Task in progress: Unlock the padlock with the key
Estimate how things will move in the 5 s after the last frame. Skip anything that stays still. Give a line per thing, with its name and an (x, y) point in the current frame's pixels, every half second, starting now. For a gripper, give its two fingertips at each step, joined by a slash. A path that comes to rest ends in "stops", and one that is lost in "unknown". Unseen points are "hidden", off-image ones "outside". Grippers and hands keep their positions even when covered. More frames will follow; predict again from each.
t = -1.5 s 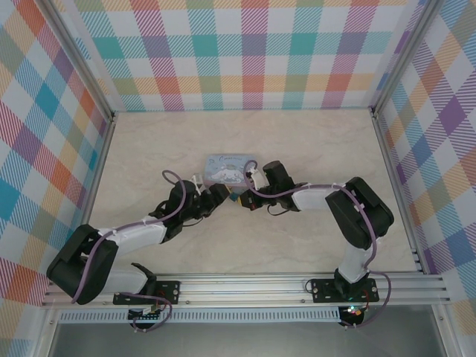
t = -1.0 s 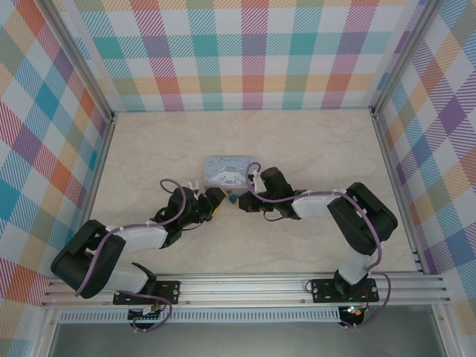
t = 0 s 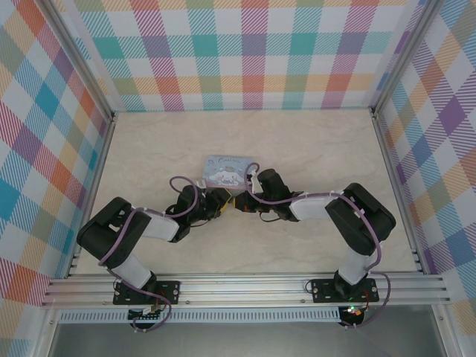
light blue cartoon tin box: (228, 173) (229, 173) (230, 173) (231, 173) (232, 173) (232, 173) (232, 173) (231, 173) (235, 173) (242, 175) (247, 174)
small blue padlock: (231, 198) (232, 197) (233, 196) (234, 193) (234, 192) (234, 191) (233, 191) (233, 190) hidden hidden (245, 195)
robot's right gripper: (233, 203)/(234, 203) (234, 203)/(234, 203) (234, 203)/(241, 203) (243, 209)/(251, 200) (242, 208)/(247, 195) (238, 201)/(241, 194) (237, 198)/(238, 196) (238, 198)/(238, 197) (242, 200)/(242, 200) (244, 201)/(244, 201) (250, 204)/(250, 203)

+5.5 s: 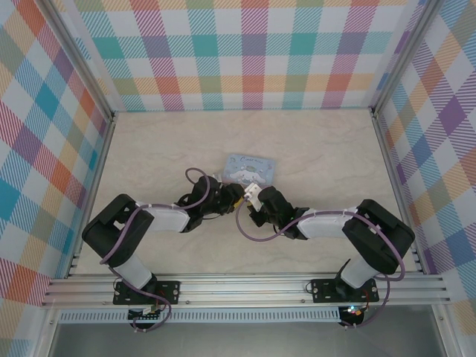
robot's left gripper: (242, 198)/(246, 192) (248, 199)/(250, 197) (249, 198)/(250, 198) (252, 198)/(253, 198) stops
robot's right gripper: (251, 203)/(252, 203) (252, 203)/(252, 203) (252, 204)/(252, 204) (255, 205)/(256, 205) (256, 204)/(257, 204) (258, 202)/(266, 200) (259, 209)/(266, 203) (255, 208)/(261, 203) (256, 205)/(259, 202) (256, 201)/(256, 201) (255, 201)/(255, 201)

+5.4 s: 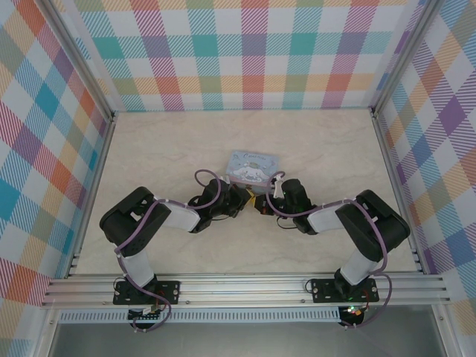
light blue cartoon tin box: (252, 171) (252, 171) (251, 171) (248, 170) (237, 166) (237, 166) (236, 165) (236, 164) (235, 164) stops
small blue padlock: (250, 193) (249, 194) (248, 194) (246, 193) (240, 187) (240, 187) (240, 186) (239, 185) (239, 186) (240, 189) (241, 190)
small silver key: (251, 202) (250, 203) (249, 203) (248, 202) (245, 193) (245, 193) hidden hidden hidden (242, 197) (242, 200)
robot's left gripper: (251, 196)/(251, 196) (249, 197)/(249, 197) (237, 205)/(243, 198) (213, 196)/(221, 186) (214, 198)/(222, 189) (207, 195)/(216, 186) (205, 190)/(213, 180) (204, 190)/(211, 180) (203, 192)/(211, 182) (216, 192)/(222, 185) (231, 198)/(237, 192)
robot's right gripper: (253, 201)/(253, 201) (253, 202)/(261, 203) (263, 188)/(278, 190) (256, 177)/(271, 180) (250, 166)/(264, 168) (248, 192)/(259, 188) (240, 194)/(251, 189) (237, 191)/(246, 186) (239, 188)/(240, 187) (241, 191)/(242, 191) (241, 193)/(242, 193)

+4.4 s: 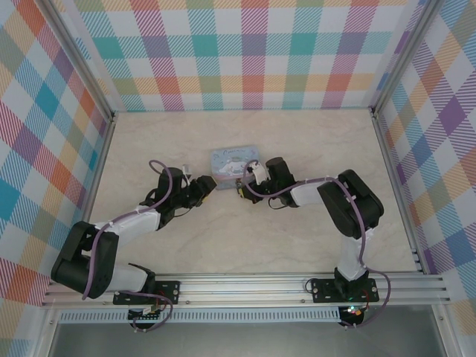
small blue padlock: (239, 188) (240, 190) (242, 188) (240, 180) (238, 176) (238, 176) (238, 176) (238, 176) (236, 176) (233, 178) (232, 178)
small silver key: (242, 196) (242, 200) (243, 198) (239, 189) (237, 185) (237, 185) (236, 184) (236, 184) (234, 184) (231, 187) (230, 187)
robot's left gripper: (211, 191)/(217, 184) (230, 197)/(236, 191) (230, 194)/(234, 190) (231, 192)/(234, 189) (233, 191)/(235, 186) (236, 187)/(238, 184) (236, 186)/(237, 184) (236, 184)/(237, 182) (236, 184)/(236, 184) (230, 187)/(230, 187) (230, 187)/(230, 187)
robot's right gripper: (241, 191)/(242, 190) (241, 193)/(242, 193) (243, 190)/(244, 190) (240, 180)/(241, 180) (240, 178)/(241, 179) (240, 178)/(240, 178) (240, 177)/(240, 178) (239, 178)/(239, 178) (238, 179)/(238, 179) (233, 182)/(233, 182) (232, 182)/(233, 182)

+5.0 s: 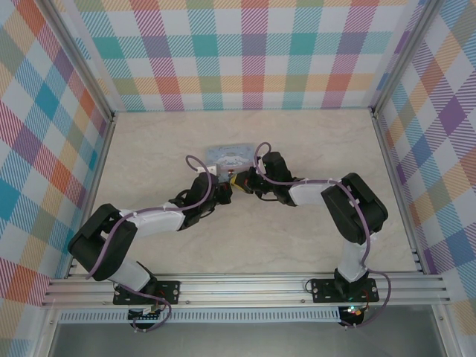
light blue cartoon tin box: (231, 163) (231, 163) (230, 161) (229, 160) (229, 160) (229, 160) (228, 160) (230, 162) (237, 166) (244, 169) (248, 169)
small blue padlock: (232, 178) (232, 178) (231, 176) (231, 175) (231, 175) (230, 175) (231, 176) (235, 179) (244, 184) (254, 186) (261, 183)
small silver key: (230, 187) hidden (228, 183) (228, 183) (228, 183) (227, 183) (227, 184) hidden hidden (252, 195) (259, 192)
robot's left gripper: (230, 187)/(230, 187) (230, 187)/(230, 187) (227, 184)/(231, 181) (226, 186)/(229, 181) (228, 184)/(229, 182) (228, 183)/(228, 182) (228, 185)/(228, 185) (223, 186)/(232, 183) (216, 175)/(226, 170) (235, 168)/(243, 164) (241, 173)/(250, 169)
robot's right gripper: (232, 182)/(233, 182) (232, 182)/(233, 182) (231, 178)/(232, 178) (231, 178)/(231, 179) (231, 178)/(231, 178) (231, 177)/(231, 178) (230, 178)/(231, 179) (237, 181)/(237, 181) (249, 189)/(249, 189) (256, 188)/(256, 188) (264, 185)/(264, 185)

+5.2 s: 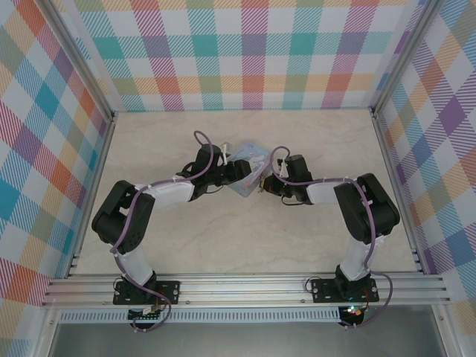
small blue padlock: (263, 181) (264, 176) (269, 173) (277, 167) (268, 195) (264, 215) (264, 223) stops
small silver key: (260, 190) (263, 184) (267, 181) (275, 177) (268, 205) (263, 224) (262, 231) stops
robot's left gripper: (241, 173)/(250, 169) (243, 171)/(251, 167) (245, 169)/(253, 166) (234, 168)/(244, 163) (205, 158)/(219, 152) (184, 186)/(200, 177) (181, 186)/(198, 177) (167, 178)/(187, 167) (138, 175)/(165, 167) (141, 192)/(168, 187) (151, 182)/(177, 181)
robot's right gripper: (264, 184)/(265, 184) (267, 178)/(267, 178) (269, 171)/(269, 172) (279, 167)/(280, 168) (271, 201)/(272, 201) (263, 220)/(264, 220) (262, 221)/(268, 225) (273, 195)/(291, 198) (301, 182)/(328, 180) (308, 190)/(333, 188) (310, 175)/(334, 172)

